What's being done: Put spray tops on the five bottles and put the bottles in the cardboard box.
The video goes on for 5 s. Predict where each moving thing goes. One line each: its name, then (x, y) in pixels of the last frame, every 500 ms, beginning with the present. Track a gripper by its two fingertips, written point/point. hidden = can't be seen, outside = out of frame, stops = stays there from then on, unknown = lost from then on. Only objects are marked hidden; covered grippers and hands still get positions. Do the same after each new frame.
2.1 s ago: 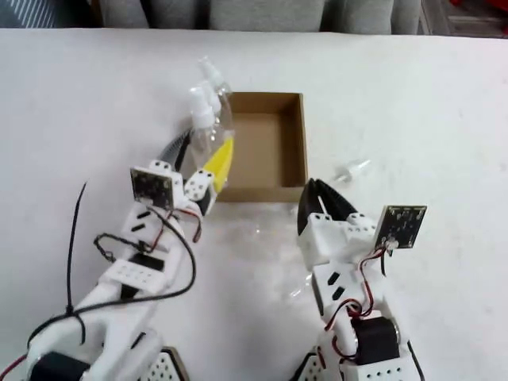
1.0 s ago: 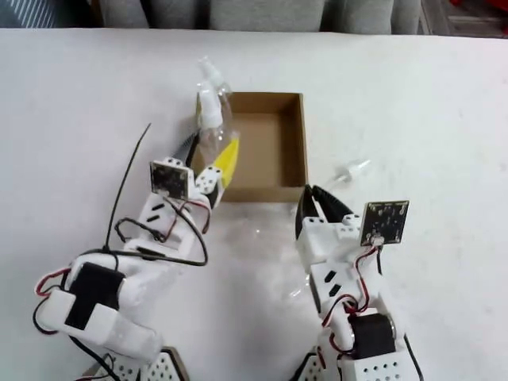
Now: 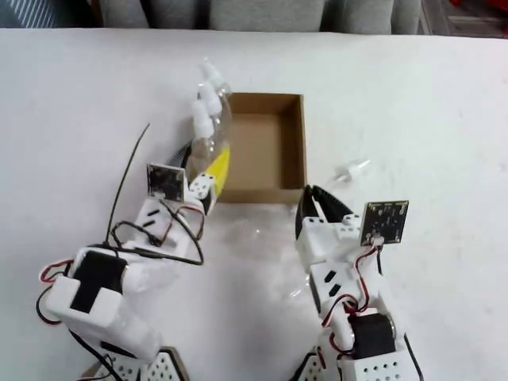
clear bottle with spray top: (207, 145) (207, 145) (207, 145) (207, 145) (207, 145) (205, 142) (208, 141) (209, 145) (209, 149) (212, 152) (214, 155)
left gripper: (194, 139)/(229, 146) (194, 138)/(231, 146) (194, 138)/(231, 146) (194, 138)/(231, 146) (194, 138)/(229, 144) (191, 133)/(228, 140) (195, 131)/(231, 137) (197, 134)/(233, 141) (196, 138)/(233, 146) (197, 141)/(240, 154) (194, 145)/(246, 164)

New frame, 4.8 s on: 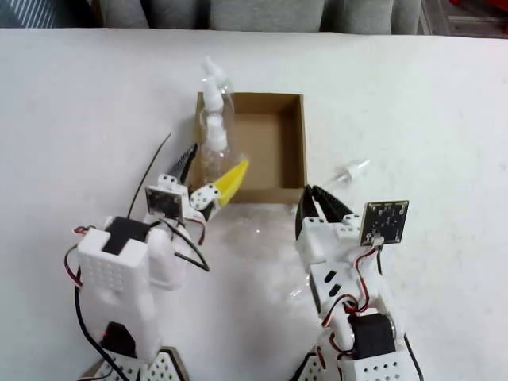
left gripper: (198, 143)/(248, 160) (189, 151)/(243, 170) (183, 167)/(231, 183) (183, 172)/(196, 175) (171, 188)/(180, 188) (166, 203)/(173, 203) (162, 217)/(170, 218) (159, 232)/(166, 233) stops
right gripper: (307, 185)/(314, 186) (307, 185)/(313, 186) (306, 187)/(313, 187) (306, 188)/(314, 188) (306, 189)/(314, 189) (307, 199)/(314, 198) (308, 212)/(315, 210) (310, 225)/(315, 222) (297, 240)/(301, 235) (287, 251)/(289, 246) (283, 253)/(285, 247)

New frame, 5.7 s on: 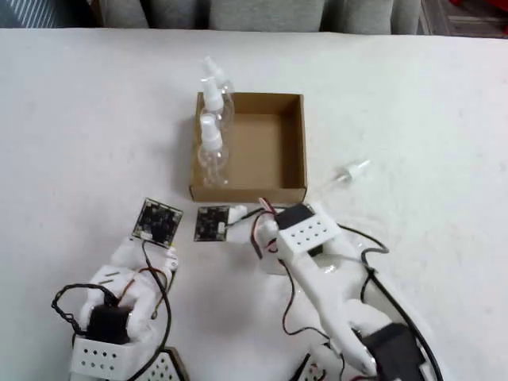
clear uncapped bottle: (274, 240) hidden hidden hidden hidden hidden (415, 258) stops
clear uncapped bottle: (317, 279) (339, 293) (360, 306) (368, 311) stops
white spray top with tube: (323, 214) (323, 214) (323, 214) (323, 214) (323, 214) (323, 214) (323, 214) (323, 214) (323, 214) (317, 220) (310, 225)
right gripper: (278, 256)/(279, 249) (303, 251)/(305, 246) (329, 247)/(332, 242) (379, 250)/(384, 246) (405, 257)/(410, 254) (408, 257)/(413, 253) (391, 238)/(396, 234) (340, 224)/(345, 219) (327, 227)/(330, 221) (319, 228)/(322, 222) (311, 229)/(314, 223)

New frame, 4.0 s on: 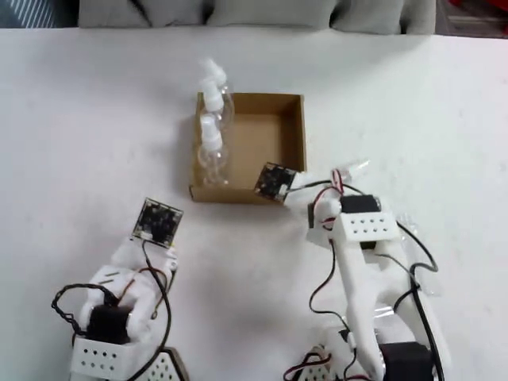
white spray top with tube: (323, 214) (317, 220) (310, 225) hidden hidden (309, 238) (309, 238) (306, 238) hidden hidden (260, 246)
white spray top with tube: (347, 175) (347, 175) (347, 175) (348, 178) (349, 185) stops
left gripper: (159, 232)/(166, 233) (159, 232)/(166, 233) (159, 232)/(166, 233) (159, 232)/(166, 233) (159, 232)/(166, 233) (159, 232)/(166, 233) (159, 232)/(166, 233) (159, 232)/(166, 233) (159, 232)/(166, 233) (161, 231)/(168, 233) (179, 228)/(186, 231)
right gripper: (327, 227)/(330, 221) (319, 228)/(322, 222) (311, 229)/(314, 223) (304, 232)/(308, 226) (298, 236)/(304, 232) (307, 224)/(315, 220) (306, 226)/(314, 222) (306, 229)/(314, 226) (259, 245)/(267, 241) (266, 243)/(274, 240) (323, 231)/(331, 230)

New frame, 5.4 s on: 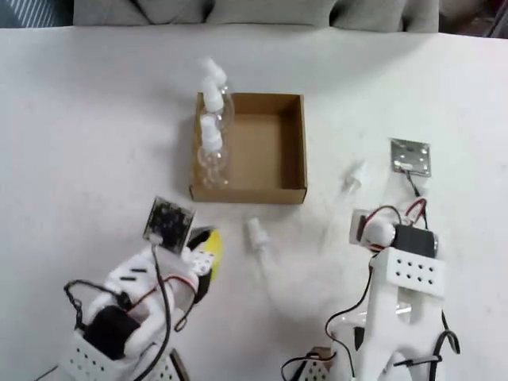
white spray top with tube: (260, 246) (260, 246) (260, 246) (260, 246) (260, 246) (258, 246) (251, 248) (236, 250) (208, 252) stops
left gripper: (210, 228)/(217, 229) (246, 230)/(263, 233) (245, 222)/(272, 220) (245, 225)/(271, 222) (245, 230)/(270, 228) (248, 230)/(269, 229) (249, 231)/(264, 233) (237, 230)/(251, 233) (219, 229)/(236, 232) stops
right gripper: (376, 230)/(384, 230) (376, 233)/(384, 233) (376, 233)/(384, 233) (376, 233)/(384, 233) (375, 234)/(383, 234) (375, 234)/(383, 234) (375, 234)/(383, 234) (380, 236)/(389, 237) (395, 236)/(407, 234) (403, 234)/(426, 230) (397, 244)/(431, 234)

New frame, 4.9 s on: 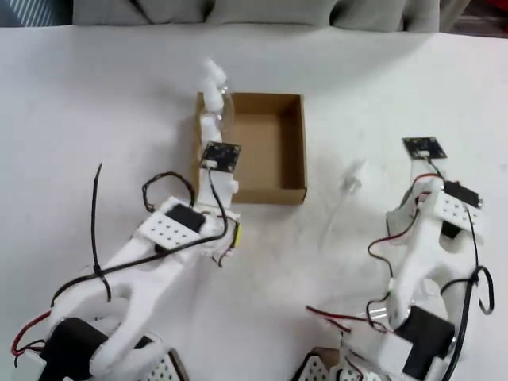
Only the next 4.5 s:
clear uncapped bottle: hidden hidden hidden hidden hidden hidden hidden (416, 232) hidden (354, 151)
right gripper: (398, 244)/(431, 234) (394, 246)/(429, 233) (395, 249)/(428, 232) (395, 257)/(426, 235) (396, 259)/(423, 237) (413, 239)/(440, 220) (430, 220)/(456, 202) (400, 223)/(431, 214) (364, 176)/(397, 165) (343, 139)/(376, 132)

